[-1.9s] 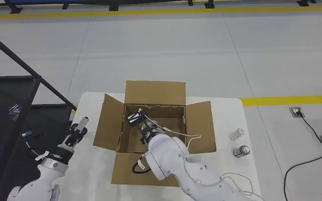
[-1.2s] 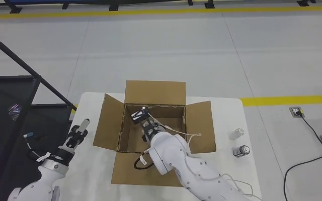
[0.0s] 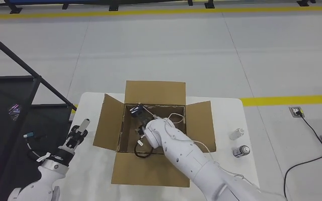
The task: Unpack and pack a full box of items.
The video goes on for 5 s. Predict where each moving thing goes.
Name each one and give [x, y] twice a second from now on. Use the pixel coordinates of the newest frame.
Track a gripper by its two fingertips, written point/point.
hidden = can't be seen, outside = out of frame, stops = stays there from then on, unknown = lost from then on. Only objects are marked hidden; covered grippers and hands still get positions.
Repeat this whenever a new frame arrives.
dark spray can: [241, 151] [241, 151] [241, 151] [241, 151] [241, 151] [241, 151] [241, 151] [240, 140] [220, 110] hidden hidden
robot's right gripper: [135, 132]/[157, 118] [130, 127]/[156, 111] [175, 125]/[212, 120] [225, 142]/[261, 157] [235, 145]/[264, 161] [232, 143]/[261, 157] [237, 145]/[249, 151] [243, 138]/[253, 143] [216, 107]/[229, 110] [160, 118]/[170, 114] [160, 125]/[168, 121]

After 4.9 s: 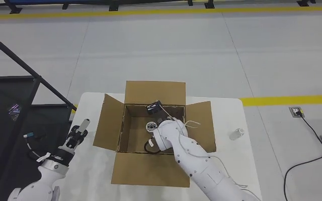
small white bottle: [237, 134] [237, 134] [237, 134] [237, 134] [237, 134] [237, 134] [237, 134] [232, 122] [203, 105] hidden hidden
robot's right gripper: [160, 125]/[169, 122] [155, 126]/[172, 119] [159, 119]/[180, 113] [220, 127]/[258, 139] [229, 129]/[258, 144] [231, 126]/[255, 138] [235, 126]/[247, 133] [242, 115]/[248, 118] [181, 105]/[189, 103] [144, 131]/[149, 126] [146, 136]/[151, 131]

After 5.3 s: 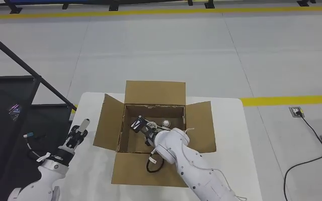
robot's left gripper: [81, 128]/[88, 120] [77, 128]/[87, 120] [99, 133]/[112, 131] [121, 137]/[139, 141] [129, 138]/[148, 142] [129, 138]/[149, 142] [126, 137]/[145, 138] [122, 133]/[139, 133] [96, 145]/[110, 143] [110, 169]/[120, 171] [118, 171]/[122, 174]
robot's right gripper: [144, 139]/[154, 129] [141, 132]/[157, 119] [155, 121]/[184, 113] [187, 115]/[213, 115] [204, 126]/[220, 129] [188, 135]/[194, 122] [155, 134]/[167, 124] [151, 135]/[167, 127] [152, 130]/[168, 118] [165, 112]/[181, 104] [183, 90]/[194, 94]

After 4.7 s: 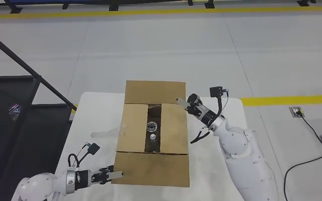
brown cardboard box: [153, 133] [153, 128] [153, 126] [153, 129] stops
robot's left gripper: [116, 171]/[122, 174] [119, 169]/[120, 171] [121, 156]/[118, 150] [119, 142]/[114, 131] [123, 136]/[122, 126] [128, 132]/[130, 122] [129, 128]/[134, 118] [121, 123]/[124, 113] [90, 126]/[86, 112] [92, 132]/[87, 118] [106, 149]/[101, 132]
robot's right gripper: [177, 100]/[190, 98] [184, 89]/[193, 95] [185, 90]/[186, 96] [192, 90]/[187, 93] [187, 101]/[183, 98] [175, 102]/[181, 108] [166, 113]/[174, 118] [165, 122]/[174, 126] stops

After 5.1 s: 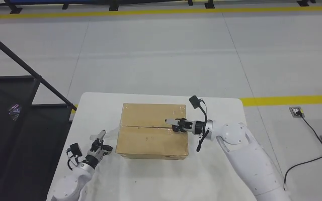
clear tape strip: [105, 136] [106, 132] [103, 125] [103, 121] [105, 117] [114, 114] [124, 115] [133, 118] [137, 119] [136, 120] [135, 121]
robot's left gripper: [108, 147]/[103, 130] [109, 131]/[98, 114] [96, 121]/[84, 108] [96, 114]/[86, 101] [105, 111]/[98, 99] [119, 109]/[116, 97] [129, 110]/[129, 98] [143, 113]/[147, 101] [153, 119]/[159, 110] [155, 123]/[162, 117] [160, 127]/[171, 131]
robot's right gripper: [166, 120]/[174, 125] [166, 120]/[174, 125] [166, 120]/[174, 125] [166, 120]/[174, 125] [166, 120]/[174, 125] [176, 122]/[181, 122] [185, 124]/[188, 125] [191, 126]/[193, 127] [190, 125]/[192, 127] [181, 124]/[188, 121] [183, 120]/[190, 117]

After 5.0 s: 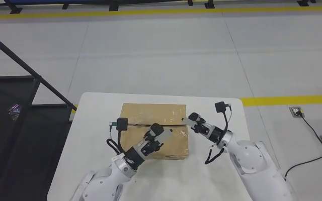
robot's left gripper: [160, 127]/[171, 131] [115, 114]/[113, 118] [78, 131]/[68, 122] [85, 132]/[74, 122] [86, 132]/[74, 123] [86, 132]/[75, 123] [87, 132]/[76, 123] [89, 132]/[78, 123] [92, 134]/[82, 125] stops
robot's right gripper: [183, 120]/[190, 117] [182, 119]/[191, 116] [158, 132]/[177, 116] [145, 134]/[167, 109] [149, 129]/[170, 106] [147, 126]/[167, 103] [142, 125]/[162, 102] [142, 128]/[162, 104] [142, 128]/[163, 105] [131, 133]/[150, 112] [130, 127]/[150, 108]

